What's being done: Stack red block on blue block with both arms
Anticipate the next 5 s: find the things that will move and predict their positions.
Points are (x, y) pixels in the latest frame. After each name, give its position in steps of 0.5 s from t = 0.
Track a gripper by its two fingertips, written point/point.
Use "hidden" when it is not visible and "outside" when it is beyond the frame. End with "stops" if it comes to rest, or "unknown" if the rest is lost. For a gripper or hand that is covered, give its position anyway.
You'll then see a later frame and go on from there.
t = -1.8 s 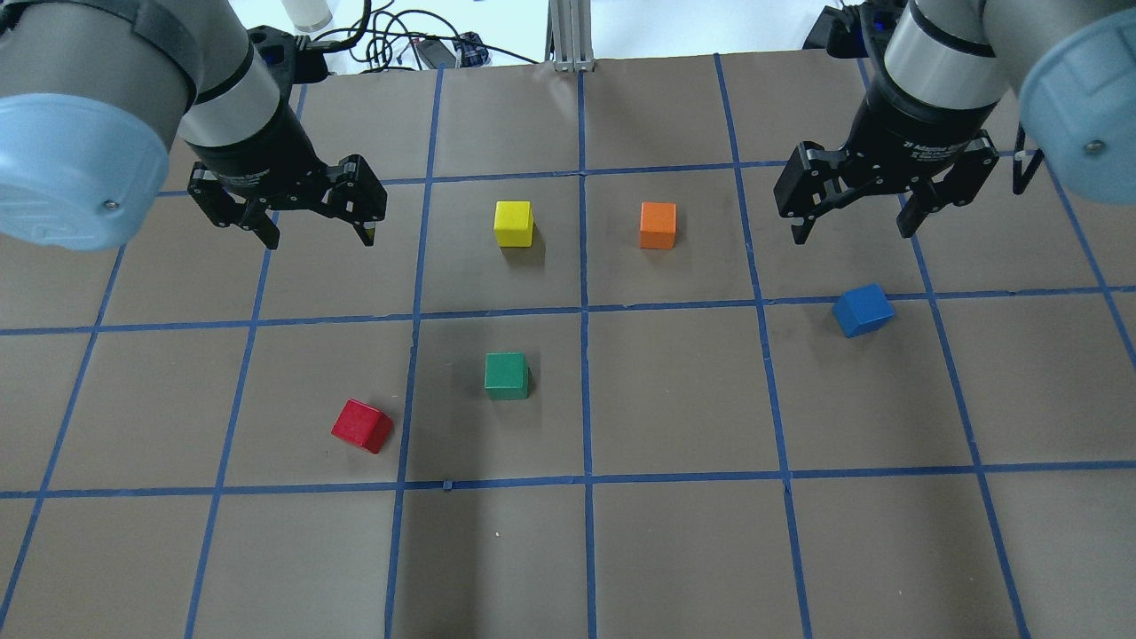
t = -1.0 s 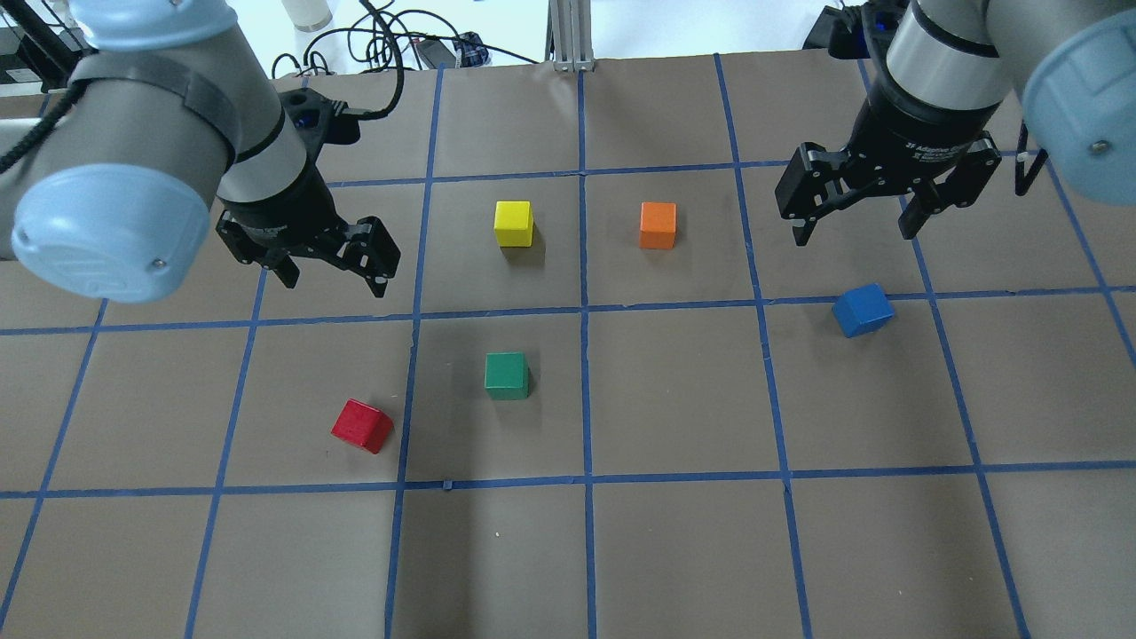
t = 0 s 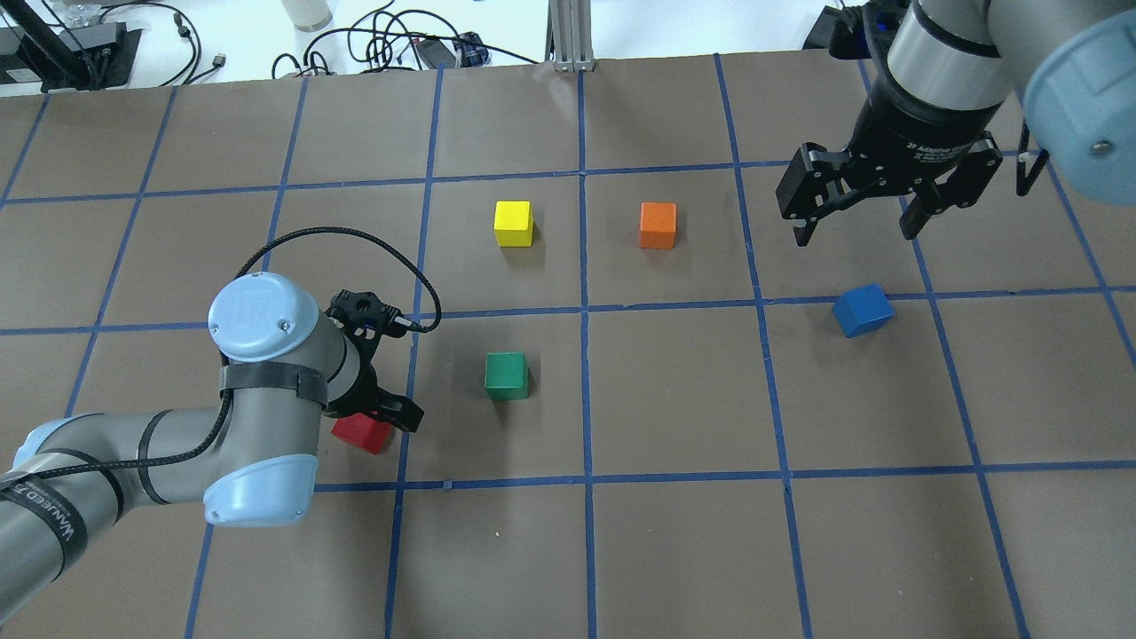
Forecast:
red block: (362, 426) (364, 425) (372, 402) (436, 301) (534, 264) (570, 275) (584, 285) stops
robot's left gripper: (346, 401)/(406, 423) (351, 418)/(396, 434) (356, 393)/(393, 401) (415, 298)/(454, 297) (517, 257)/(554, 250) (562, 270)/(598, 265) (561, 279)/(599, 275) (533, 238)/(598, 233) (400, 171)/(475, 174) (306, 179)/(387, 184) (293, 199)/(376, 203)
robot's right gripper: (805, 239)/(903, 234) (805, 239)/(903, 234) (805, 241)/(903, 236) (805, 243)/(904, 239) (805, 244)/(903, 240) (806, 242)/(904, 237) (809, 239)/(907, 235) (808, 240)/(905, 236) (796, 233)/(888, 229) (765, 208)/(848, 204) (670, 198)/(743, 190)

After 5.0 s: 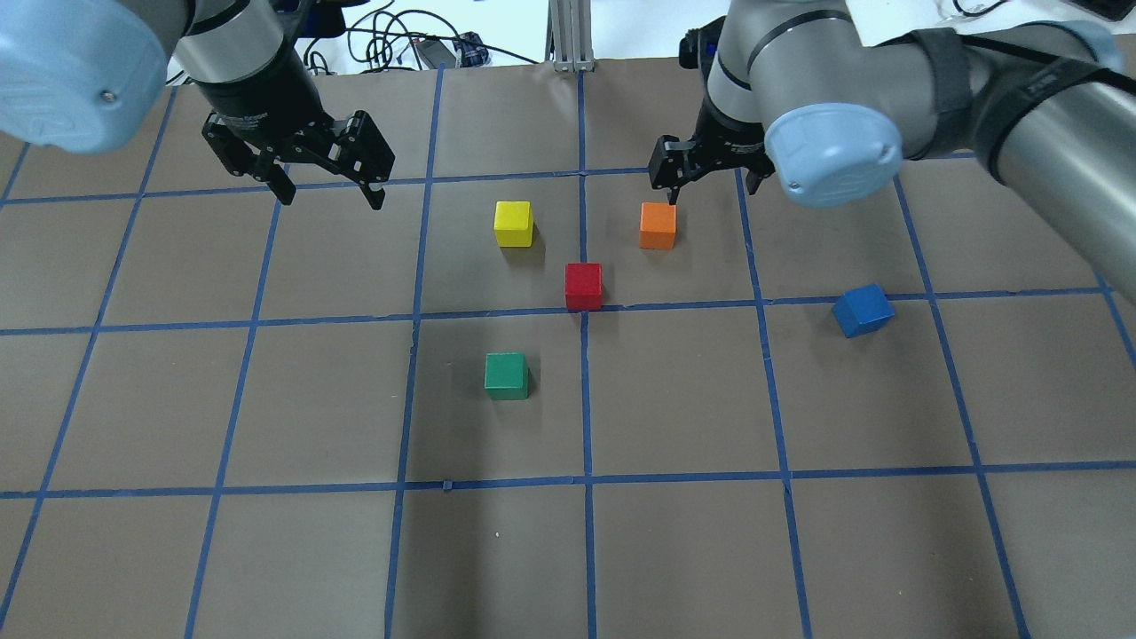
red block: (584, 286) (584, 286) (584, 286) (584, 286) (584, 286) (584, 287) (603, 271) (673, 252) (754, 261) (836, 271) (867, 265)
robot's left gripper: (295, 198)/(377, 201) (290, 215)/(375, 215) (269, 216)/(355, 219) (268, 221)/(354, 225) (270, 225)/(356, 229) (270, 225)/(355, 229) (271, 231)/(356, 235) (272, 231)/(357, 235) (275, 231)/(360, 234) (279, 218)/(364, 221) (280, 217)/(364, 220)
robot's right gripper: (678, 198)/(751, 190) (614, 224)/(683, 218) (582, 253)/(647, 248) (552, 274)/(613, 270) (552, 287)/(610, 283) (563, 291)/(603, 288) (579, 274)/(616, 273) (662, 242)/(705, 243) (749, 261)/(794, 257) (822, 276)/(863, 268) (853, 272)/(891, 261)

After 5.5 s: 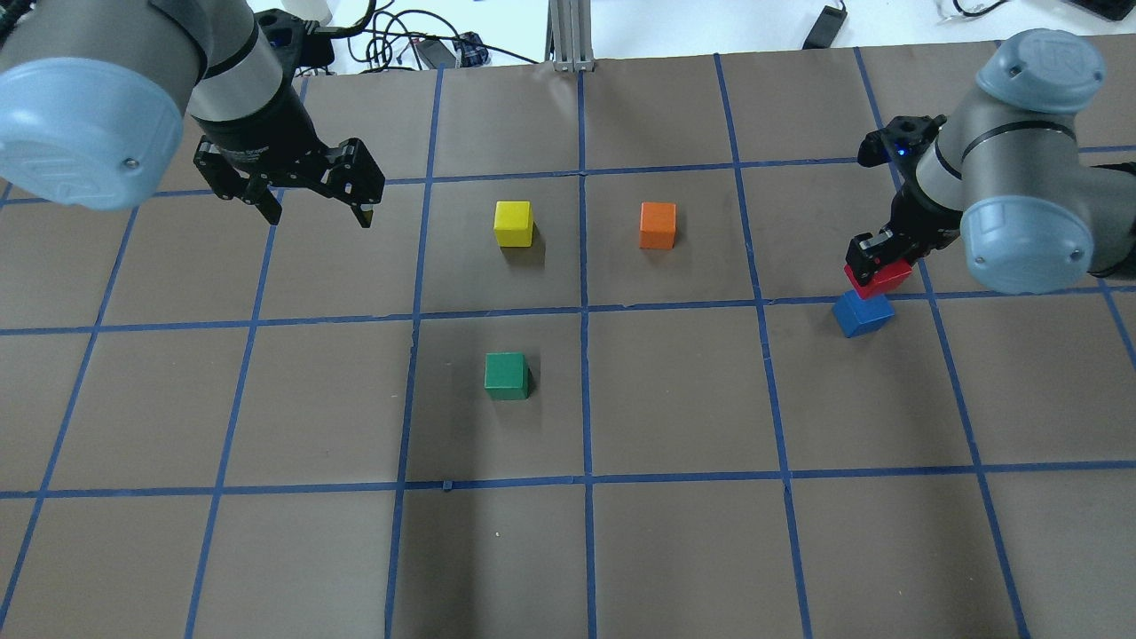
red block: (879, 272) (879, 281) (880, 290) stops
robot's right gripper: (863, 280)/(900, 268) (868, 298)/(904, 287) (867, 301)/(904, 291) (867, 303)/(903, 293) (867, 304)/(903, 293) (867, 300)/(904, 290) (865, 300)/(906, 288) (864, 293)/(915, 279) (879, 258)/(947, 243) (889, 215)/(971, 203) (817, 218)/(903, 199)

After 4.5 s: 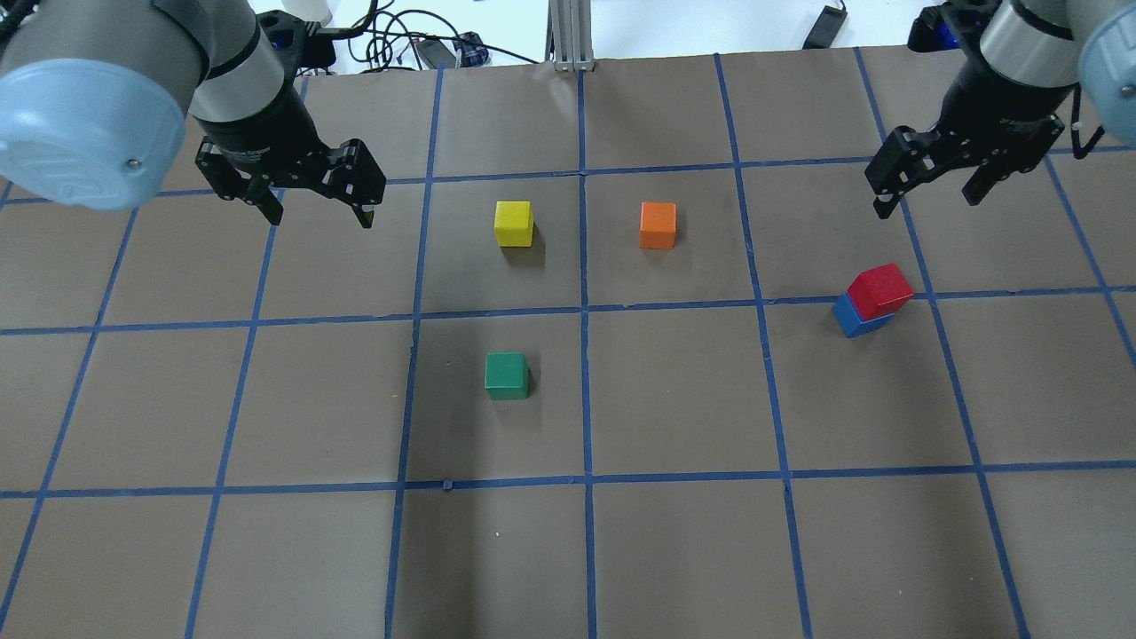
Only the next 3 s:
robot's right gripper: (883, 213)/(966, 201) (814, 219)/(900, 200) (789, 218)/(881, 206) (766, 220)/(857, 213) stops

